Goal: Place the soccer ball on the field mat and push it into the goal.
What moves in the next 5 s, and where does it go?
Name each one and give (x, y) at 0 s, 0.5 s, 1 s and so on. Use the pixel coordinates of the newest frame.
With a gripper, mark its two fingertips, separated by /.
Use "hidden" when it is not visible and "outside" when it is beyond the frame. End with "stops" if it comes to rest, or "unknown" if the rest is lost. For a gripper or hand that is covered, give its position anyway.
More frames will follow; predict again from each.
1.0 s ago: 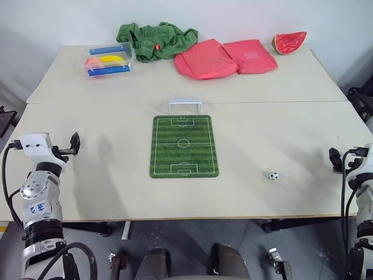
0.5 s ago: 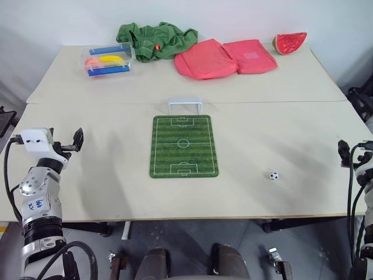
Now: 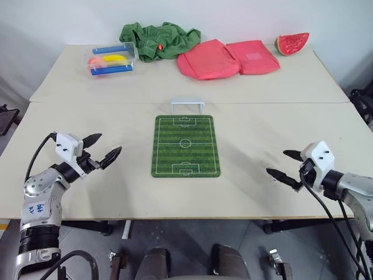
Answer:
small black-and-white soccer ball: (276, 176) (276, 179) (277, 180) (241, 162) (189, 162) (176, 167) (176, 167) (177, 166) (177, 167) (175, 167) hidden
left gripper: (102, 134)/(122, 146) (101, 138)/(121, 151) (101, 136)/(121, 149) (106, 141)/(123, 157) (109, 159)/(119, 182) (110, 163)/(120, 187) (110, 160)/(121, 184) (111, 157)/(122, 181) (113, 153)/(124, 178) (115, 153)/(125, 178) (114, 156)/(124, 181)
right gripper: (283, 152)/(266, 169) (279, 163)/(266, 181) (272, 173)/(267, 182) (234, 157)/(232, 166) (181, 158)/(181, 168) (169, 164)/(170, 173) (169, 163)/(170, 173) (167, 155)/(168, 169) (161, 139)/(162, 156) (180, 178)/(180, 181) (167, 169)/(167, 172)

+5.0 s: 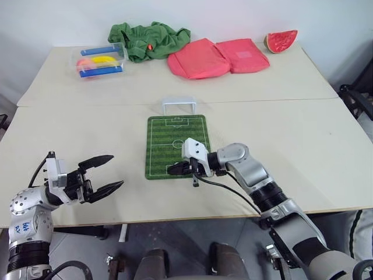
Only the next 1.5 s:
left gripper: (114, 156)/(124, 181) (103, 151)/(117, 171) (92, 147)/(110, 161) (86, 148)/(104, 159)
right gripper: (167, 169)/(167, 172) (199, 156)/(196, 165) (230, 143)/(226, 158) (245, 141)/(240, 163)

